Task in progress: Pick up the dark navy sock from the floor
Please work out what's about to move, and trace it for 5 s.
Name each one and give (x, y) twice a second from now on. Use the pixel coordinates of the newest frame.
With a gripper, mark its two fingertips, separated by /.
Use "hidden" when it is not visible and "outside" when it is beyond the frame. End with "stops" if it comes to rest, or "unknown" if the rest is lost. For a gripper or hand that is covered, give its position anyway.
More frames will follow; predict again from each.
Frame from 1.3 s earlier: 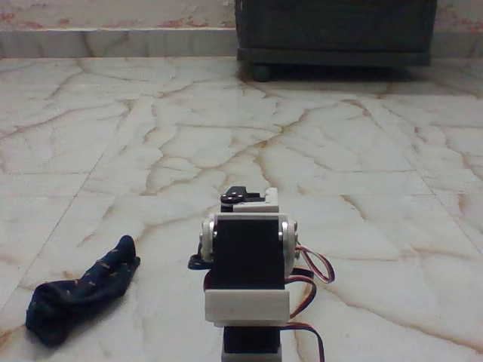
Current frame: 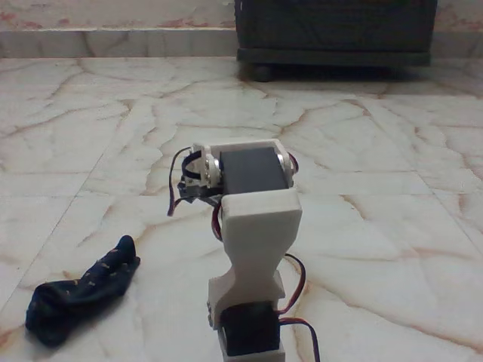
dark navy sock: (80, 294) (80, 294) (80, 294) (80, 294) (79, 295) (78, 296) (88, 304) (122, 300) (179, 284) (241, 267) (266, 237)
gripper: (217, 229)/(216, 228) (176, 264)/(170, 258) (123, 294)/(115, 287) (91, 322)/(83, 316) (93, 353)/(85, 348) (85, 354)/(81, 351) (90, 351)/(90, 350) (134, 315)/(134, 315) (195, 287)/(195, 286) (250, 278)/(249, 278) (277, 260)/(277, 260)

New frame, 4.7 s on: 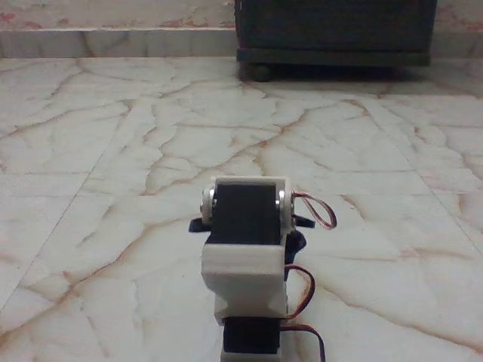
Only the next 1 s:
dark navy sock: (266, 260) (266, 221) (267, 182)
gripper: (271, 267)/(271, 267) (279, 247)/(279, 246) (268, 197)/(268, 197)

